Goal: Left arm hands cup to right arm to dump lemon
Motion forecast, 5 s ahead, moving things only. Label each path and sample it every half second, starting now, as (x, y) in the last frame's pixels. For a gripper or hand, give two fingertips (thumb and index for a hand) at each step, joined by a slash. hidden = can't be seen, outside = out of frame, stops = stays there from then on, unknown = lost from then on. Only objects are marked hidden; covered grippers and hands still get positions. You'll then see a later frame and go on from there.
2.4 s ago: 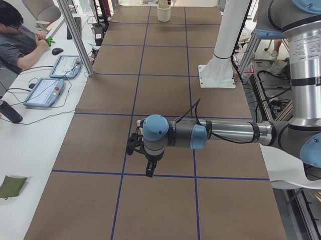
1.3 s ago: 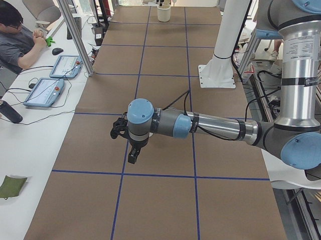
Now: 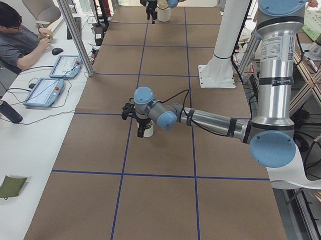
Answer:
white mug: (146, 129) (146, 129) (146, 129) (143, 119) (140, 110) (137, 101) (134, 84) (132, 67) (133, 55) (139, 50) (144, 45)
human hand on the left: (47, 38)/(51, 40) (45, 35)/(49, 37) (42, 32)/(46, 34) (42, 32)/(46, 34) (42, 33)/(46, 34) (43, 33)/(47, 34) (44, 33)/(48, 35) (45, 34)/(49, 36) stops
human hand on the right: (47, 34)/(52, 37) (45, 31)/(50, 34) stops
robot's left gripper: (141, 136)/(145, 122) (142, 137)/(146, 124) (143, 136)/(146, 125) (145, 131)/(145, 130) (146, 124)/(146, 123) (139, 102)/(138, 102) (127, 77)/(127, 77) (128, 62)/(128, 62) (139, 53)/(139, 52) (146, 47)/(146, 47) (150, 45)/(149, 45)
robot's right gripper: (153, 24)/(149, 20) (153, 26)/(149, 22) (153, 26)/(149, 22) (153, 26)/(149, 22) (152, 26)/(146, 22) (148, 33)/(142, 28) (145, 38)/(138, 32) (147, 45)/(139, 38) (150, 49)/(143, 41) stops

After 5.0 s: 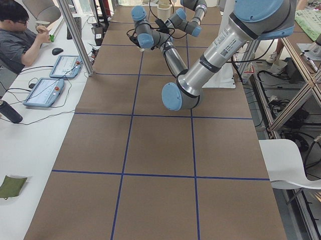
white mug: (144, 44) (144, 44) (144, 44) (144, 43) (143, 38) (139, 28) (137, 17) (147, 11) (156, 5) (161, 2) (162, 2)
robot's left gripper: (150, 45)/(150, 45) (152, 44)/(151, 44) (153, 44)/(151, 42) (144, 48)/(137, 38) (133, 71)/(130, 59) (127, 102)/(130, 90) (119, 124)/(128, 113) (119, 128)/(129, 116) stops
robot's right gripper: (151, 49)/(144, 41) (151, 49)/(144, 41) (151, 50)/(144, 42) (150, 49)/(144, 42) (147, 46)/(142, 39) (140, 37)/(136, 31) (140, 23)/(137, 17) (148, 15)/(146, 11) (158, 9)/(157, 6) (164, 5)/(163, 6) (164, 1)/(165, 5)

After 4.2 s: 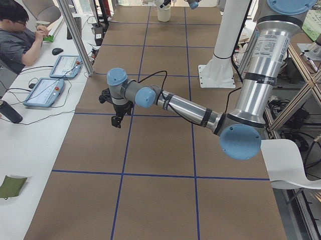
robot's right gripper: (161, 7)/(159, 5) (165, 4)/(165, 6) outside/(164, 4) outside/(164, 3) outside outside outside outside stops

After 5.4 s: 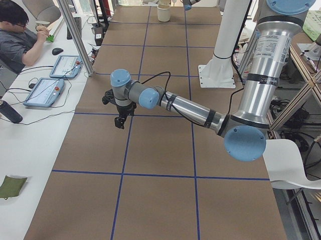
white mug: (165, 1) (165, 2) (165, 3) (164, 4) (155, 9) (147, 22) (139, 36) hidden hidden hidden hidden
robot's left gripper: (122, 128)/(132, 116) (124, 129)/(133, 118) (125, 131)/(134, 119) (125, 131)/(134, 119) (125, 132)/(134, 119) (125, 130)/(133, 118) (127, 119)/(131, 106) (129, 96)/(128, 84) (131, 78)/(127, 66) (134, 66)/(129, 55) (136, 65)/(131, 55)
robot's right gripper: outside outside/(164, 2) (167, 5)/(166, 8) (167, 6)/(165, 8) (158, 11)/(156, 13) (147, 23)/(145, 24) (142, 40)/(139, 38) (137, 53)/(133, 48) (134, 61)/(131, 55) (137, 65)/(134, 58) (139, 66)/(135, 59)

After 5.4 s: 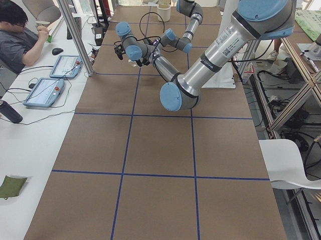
robot's left gripper: (139, 65)/(135, 57) (140, 64)/(138, 60) (140, 64)/(139, 59) (140, 64)/(138, 60) (140, 64)/(139, 60) (141, 64)/(140, 61) (142, 64)/(140, 61) stops
robot's right gripper: (139, 65)/(135, 58) (139, 65)/(135, 58) (140, 66)/(136, 59) (141, 66)/(137, 59) (141, 66)/(138, 59) (142, 67)/(138, 59) (142, 67)/(138, 59) (142, 67)/(138, 59) (143, 66)/(139, 57) (147, 64)/(142, 56) (154, 61)/(149, 52)

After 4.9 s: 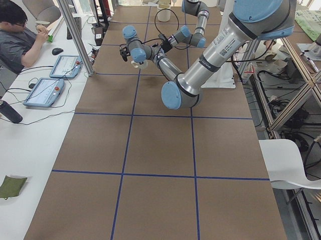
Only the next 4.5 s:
white mug: (140, 62) (139, 61) (138, 61) (137, 64) (140, 83) (145, 104) (149, 121) (150, 124) stops
human hand on the left: (45, 32)/(49, 35) (45, 32)/(50, 34) (46, 31)/(50, 33) (48, 32)/(53, 34) (53, 37)/(58, 40) (56, 41)/(61, 43) stops
human hand on the right: (44, 29)/(49, 33) (45, 29)/(49, 32) (45, 29)/(50, 32) (47, 30)/(52, 32) (48, 33)/(54, 34) (48, 34)/(54, 34) (47, 33)/(52, 31) (42, 27)/(42, 25) (39, 24)/(36, 22) (46, 32)/(49, 32)
robot's left gripper: (141, 64)/(141, 64) (141, 64)/(141, 64) (139, 63)/(139, 62) (138, 65)/(138, 64) (140, 84)/(140, 84) (144, 110)/(144, 110) (147, 124)/(147, 124) (147, 127)/(148, 124) (142, 131)/(145, 120) (133, 143)/(140, 130)
robot's right gripper: (153, 62)/(148, 54) (153, 56)/(148, 48) (145, 49)/(140, 42) (141, 40)/(137, 34) (142, 30)/(140, 24) (145, 17)/(142, 12) (147, 10)/(144, 5) (149, 8)/(146, 3) (152, 7)/(150, 2) (160, 3)/outside

